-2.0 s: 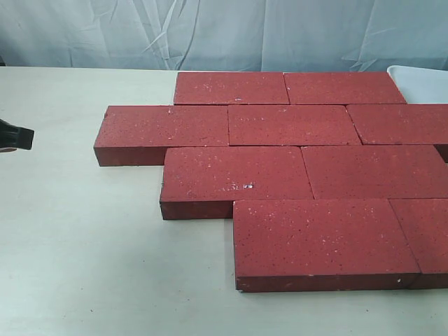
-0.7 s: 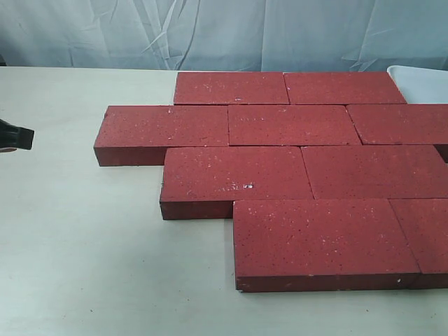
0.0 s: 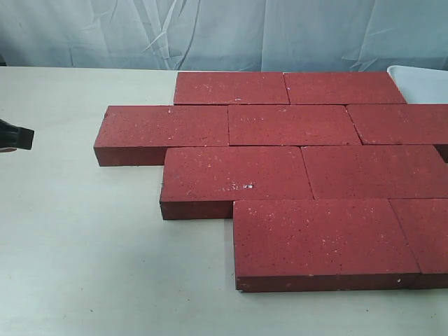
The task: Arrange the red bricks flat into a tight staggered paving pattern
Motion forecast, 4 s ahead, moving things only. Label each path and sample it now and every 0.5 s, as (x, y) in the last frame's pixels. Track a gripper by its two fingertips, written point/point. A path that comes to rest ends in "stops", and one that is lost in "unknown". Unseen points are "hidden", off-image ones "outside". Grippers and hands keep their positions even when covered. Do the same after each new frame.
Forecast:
robot's left gripper: (3, 132)/(4, 132) outside outside outside outside outside outside stops

